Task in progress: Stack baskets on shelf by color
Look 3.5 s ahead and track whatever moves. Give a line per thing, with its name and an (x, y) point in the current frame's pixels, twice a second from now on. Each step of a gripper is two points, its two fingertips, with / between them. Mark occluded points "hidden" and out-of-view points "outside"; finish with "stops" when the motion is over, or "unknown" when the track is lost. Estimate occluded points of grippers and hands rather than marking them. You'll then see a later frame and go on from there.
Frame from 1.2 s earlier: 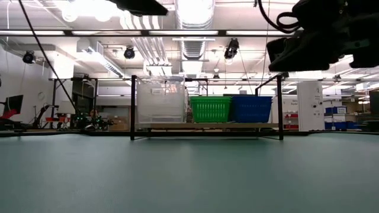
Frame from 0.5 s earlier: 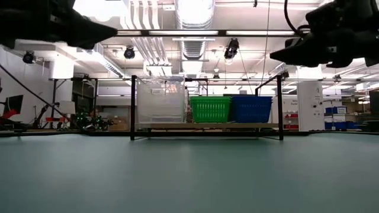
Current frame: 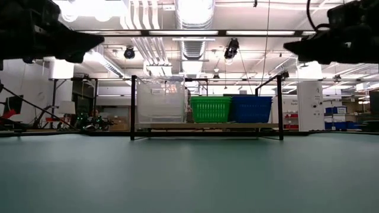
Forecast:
robot's left gripper: (104, 42)/(104, 41) (102, 35)/(101, 35) (104, 42)/(103, 42) (105, 49)/(105, 49) (106, 54)/(106, 54) (107, 61)/(107, 61) (107, 71)/(107, 71) (107, 88)/(106, 88)
robot's right gripper: (286, 43)/(286, 43) (310, 8)/(310, 8) (308, 20)/(308, 20) (306, 54)/(306, 54) (306, 58)/(306, 58) stops

